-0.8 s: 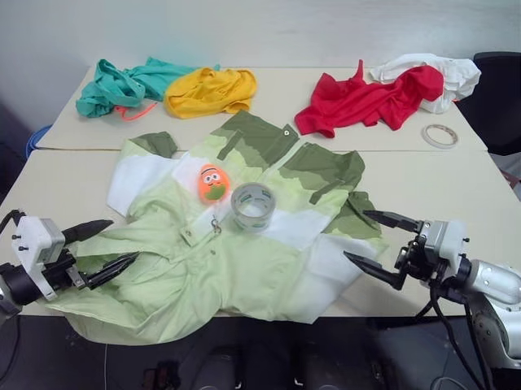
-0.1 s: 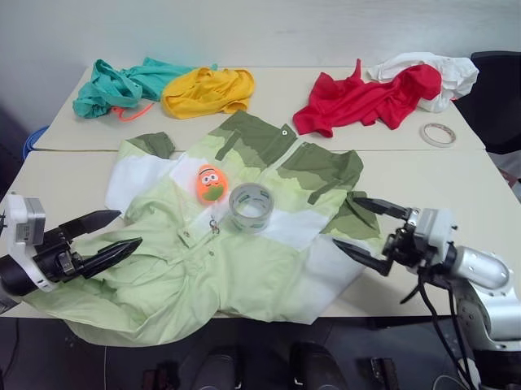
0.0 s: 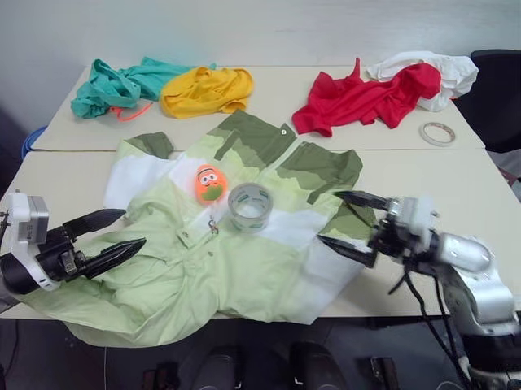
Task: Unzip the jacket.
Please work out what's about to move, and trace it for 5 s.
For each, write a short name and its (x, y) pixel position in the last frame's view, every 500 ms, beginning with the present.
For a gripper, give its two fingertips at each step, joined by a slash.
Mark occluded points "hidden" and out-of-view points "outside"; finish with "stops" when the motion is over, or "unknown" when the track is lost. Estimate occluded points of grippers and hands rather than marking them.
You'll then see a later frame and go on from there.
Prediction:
green and white hooded jacket: (225, 232) (225, 232) (225, 232) (225, 232) (225, 232) (222, 231) (214, 228) (203, 227) (192, 227) (210, 226) (229, 225)
wide clear tape roll: (252, 206) (249, 207) (302, 181) (405, 188) (455, 197) (453, 196) (453, 196) hidden (461, 194) (471, 202) (480, 210)
orange plush zipper charm: (212, 184) (212, 184) (212, 184) (208, 185) (206, 186) (207, 185) (203, 183) (192, 181) (182, 180) (211, 180) (239, 180)
left gripper: (126, 211)/(147, 240) (156, 212)/(175, 242) (177, 211)/(195, 243) (201, 212)/(218, 247) (221, 244)/(232, 287) (229, 263)/(238, 301) (220, 263)/(228, 285) (191, 266)/(200, 279) (168, 268)/(177, 275) (184, 256)/(192, 263) (201, 244)/(207, 252)
right gripper: (333, 193)/(317, 236) (239, 206)/(236, 239) (302, 185)/(290, 205) (405, 186)/(386, 201) (441, 170)/(424, 200) (379, 157)/(372, 191) (343, 165)/(340, 191) (342, 176)/(341, 200) (334, 185)/(333, 206) (360, 218)/(358, 236) (387, 250)/(382, 266)

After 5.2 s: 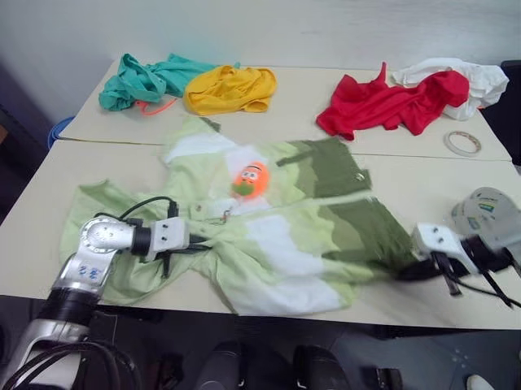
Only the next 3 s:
green and white hooded jacket: (236, 225) (261, 230) (268, 234) (271, 236) (274, 238) (270, 236) (267, 236)
wide clear tape roll: (484, 213) (480, 209) (475, 205) (471, 202) (475, 203) (455, 200) (449, 193)
orange plush zipper charm: (251, 180) (276, 189) (279, 191) (278, 193) (309, 190) (467, 212) (458, 222)
left gripper: (208, 239)/(212, 248) (226, 223)/(230, 240) (225, 209)/(230, 236) (226, 202)/(234, 235) (221, 203)/(231, 233) (206, 210)/(221, 236) (199, 202)/(215, 227)
right gripper: (397, 263)/(392, 278) (373, 261)/(370, 283) (322, 215)/(319, 244) (273, 180)/(271, 214) (309, 183)/(304, 195) (470, 206)/(464, 216) (462, 213)/(446, 223)

